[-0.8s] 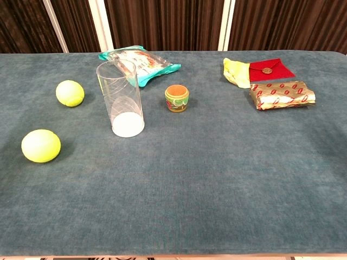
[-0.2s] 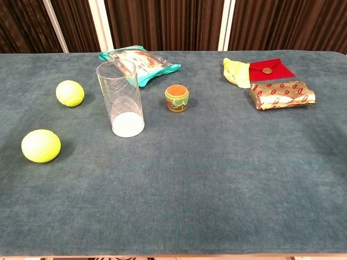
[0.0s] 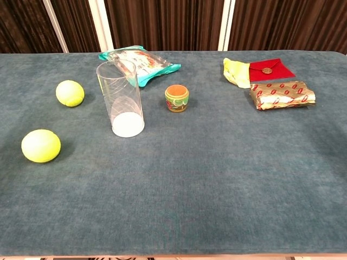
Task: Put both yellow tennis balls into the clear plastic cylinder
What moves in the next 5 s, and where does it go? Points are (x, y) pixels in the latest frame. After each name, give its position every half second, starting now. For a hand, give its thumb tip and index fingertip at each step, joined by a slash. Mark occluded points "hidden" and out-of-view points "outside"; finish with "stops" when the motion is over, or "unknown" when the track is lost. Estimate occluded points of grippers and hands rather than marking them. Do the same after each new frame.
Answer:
yellow tennis ball: (41, 146) (41, 146) (41, 146) (41, 146) (40, 148) (34, 134) (29, 63) (64, 19) (97, 37) (118, 87) (126, 112)
left robot hand: outside outside outside (18, 165)/(64, 115) (31, 169)/(68, 133) (33, 153)/(59, 127) (34, 84)/(53, 56) (69, 42)/(88, 15) (99, 58)/(120, 34) (110, 74)/(135, 46) (97, 65)/(124, 32)

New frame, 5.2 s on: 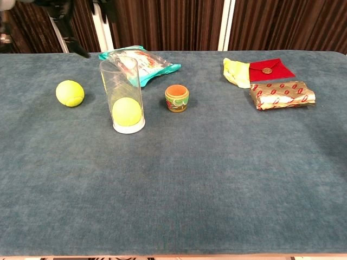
yellow tennis ball: (70, 93) (70, 93) (70, 93) (70, 93) (70, 93) (61, 97) (53, 69) (80, 21) (109, 21) (118, 44) (122, 81)
left robot hand: (89, 57)/(115, 22) (49, 74)/(69, 43) (51, 97)/(68, 69) (65, 108)/(82, 81) (72, 113)/(89, 88) (70, 110)/(81, 94) (65, 84)/(75, 68) (93, 39)/(107, 19) (121, 42)/(137, 22) (128, 66)/(146, 45) (119, 65)/(144, 37)

